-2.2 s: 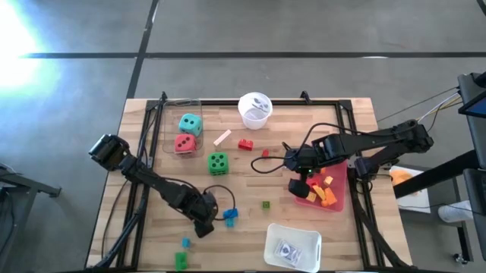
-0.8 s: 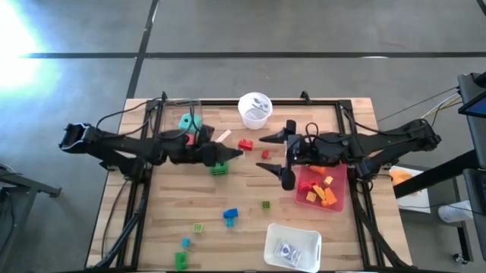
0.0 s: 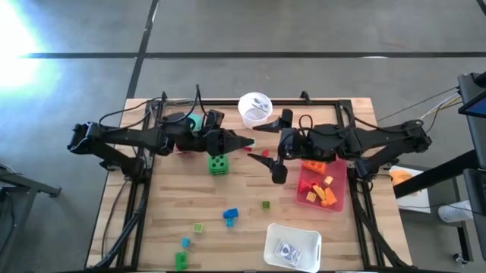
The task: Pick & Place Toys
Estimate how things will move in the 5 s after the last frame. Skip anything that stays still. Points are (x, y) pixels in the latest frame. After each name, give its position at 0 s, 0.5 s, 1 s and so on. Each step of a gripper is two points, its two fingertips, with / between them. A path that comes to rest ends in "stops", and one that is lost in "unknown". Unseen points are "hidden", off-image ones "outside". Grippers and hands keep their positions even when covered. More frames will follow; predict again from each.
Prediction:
small light blue brick: (251, 143) (256, 145) (255, 143) (265, 141) (294, 144) (322, 149) hidden hidden hidden hidden hidden
robot's left gripper: (255, 141)/(254, 141) (259, 143)/(258, 144) (259, 144)/(258, 144) (259, 143)/(256, 146) (242, 157)/(247, 167) (233, 166)/(239, 178) (232, 175)/(236, 188) (232, 175)/(236, 188) (231, 178)/(235, 192) stops
robot's right gripper: (249, 155)/(253, 130) (249, 151)/(253, 133) (250, 145)/(251, 139) (253, 145)/(254, 140) (297, 146)/(299, 143) (327, 159)/(330, 157) (335, 171)/(339, 170) (333, 173)/(336, 171) (331, 170)/(334, 167) (329, 173)/(332, 171) (326, 175)/(329, 172)

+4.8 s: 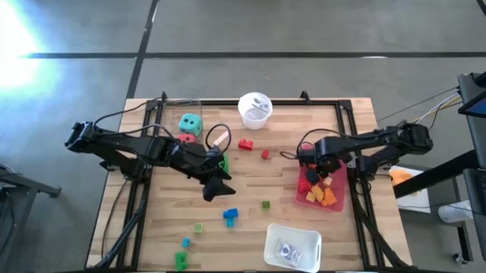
robot's left gripper: (231, 179)/(235, 193) (231, 179)/(235, 193) (231, 179)/(235, 193) (231, 179)/(235, 193) (231, 179)/(235, 193) (216, 193)/(221, 209) (176, 226)/(192, 234) (169, 256)/(189, 260) (170, 262)/(190, 264) (171, 260)/(191, 262) (175, 261)/(189, 263)
robot's right gripper: (327, 174)/(330, 172) (322, 175)/(325, 172) (321, 175)/(324, 173) (319, 179)/(325, 172) (316, 181)/(326, 171) (314, 177)/(325, 165) (304, 165)/(315, 153) (304, 166)/(312, 152) stops

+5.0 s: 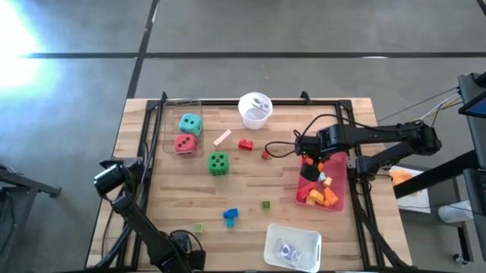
large green brick: hidden hidden (188, 246) (219, 199) (248, 164) (255, 151) (259, 150) (261, 151) (262, 152) (267, 150) (298, 149)
robot's left gripper: (175, 261)/(189, 263) (177, 262)/(186, 263) (186, 248)/(194, 249) (221, 194)/(227, 197) (253, 158)/(256, 162) (258, 149)/(260, 152) (265, 150)/(266, 153) (266, 150)/(267, 153) (266, 150)/(268, 153) (261, 150)/(265, 158) (238, 151)/(244, 159)
robot's right gripper: (306, 169)/(312, 154) (306, 169)/(312, 154) (294, 171)/(300, 157) (279, 182)/(280, 170) (269, 170)/(269, 162) (260, 163)/(261, 155) (258, 162)/(258, 155) (258, 161)/(258, 156) (258, 161)/(258, 158) (264, 161)/(264, 158) (294, 159)/(297, 157)

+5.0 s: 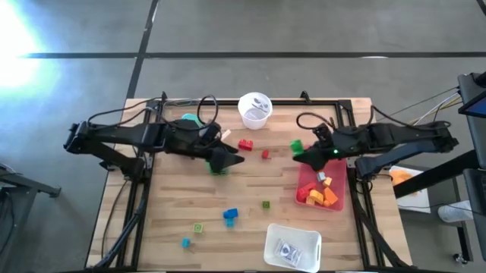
large green brick: (298, 149) (315, 157) hidden hidden hidden hidden hidden hidden hidden (310, 172) (310, 172)
robot's left gripper: (238, 151)/(244, 159) (231, 150)/(237, 158) (228, 152)/(235, 160) (223, 147)/(230, 155) (221, 146)/(228, 154) (219, 145)/(227, 153) (218, 146)/(226, 154) (218, 146)/(226, 154) (217, 146)/(225, 155) (218, 142)/(228, 152) (211, 130)/(223, 139)
robot's right gripper: (294, 159)/(297, 157) (313, 168)/(318, 165) (317, 180)/(324, 177) (313, 181)/(320, 179) (308, 177)/(314, 176) (308, 176)/(315, 175) (307, 177)/(314, 176) (305, 178)/(316, 175) (308, 179)/(322, 174) (301, 168)/(313, 161) (303, 159)/(315, 152)

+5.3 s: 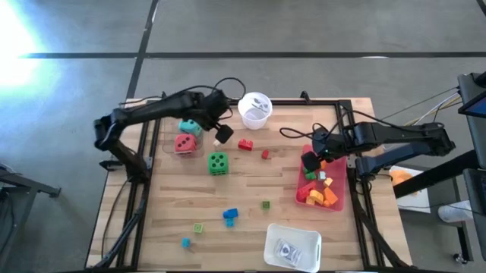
clear plastic bag with beige contents: (222, 137) hidden hidden hidden hidden hidden (241, 159) (254, 171) stops
robot's left gripper: (214, 124)/(225, 134) (216, 131)/(227, 142) (216, 137)/(226, 147) (215, 142)/(221, 147) (220, 142)/(222, 144) (221, 142)/(223, 144) (236, 161)/(237, 163) (251, 175)/(252, 176) (253, 174)/(254, 176) stops
robot's right gripper: (304, 162)/(317, 155) (304, 167)/(317, 160) (303, 167)/(316, 160) (302, 167)/(315, 160) (302, 167)/(314, 160) (294, 168)/(304, 160) (280, 166)/(286, 158) (277, 166)/(280, 158) (275, 168)/(275, 160) (265, 169)/(264, 160) (262, 170)/(261, 164)

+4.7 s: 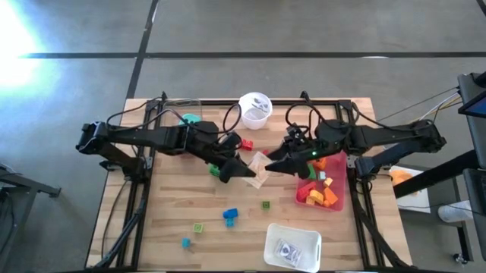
clear plastic bag with beige contents: (257, 170) (257, 169) (258, 170) (263, 173) (276, 177) (298, 201) (303, 216) (307, 231) (305, 243) (296, 245) (292, 246)
robot's left gripper: (254, 173)/(255, 175) (256, 172)/(256, 174) (256, 172)/(256, 174) (254, 173)/(254, 180) (249, 170)/(245, 185) (237, 157)/(235, 176) (236, 159)/(234, 177) (236, 160)/(234, 178) (236, 160)/(235, 178) (234, 165)/(232, 182) (221, 160)/(218, 177)
robot's right gripper: (265, 169)/(264, 160) (262, 168)/(261, 164) (262, 167)/(262, 166) (264, 170)/(264, 169) (281, 172)/(280, 171) (299, 198)/(299, 197) (309, 225)/(308, 223) (306, 229)/(305, 227) (306, 243)/(305, 241) (296, 246)/(295, 244) (294, 245)/(292, 243)

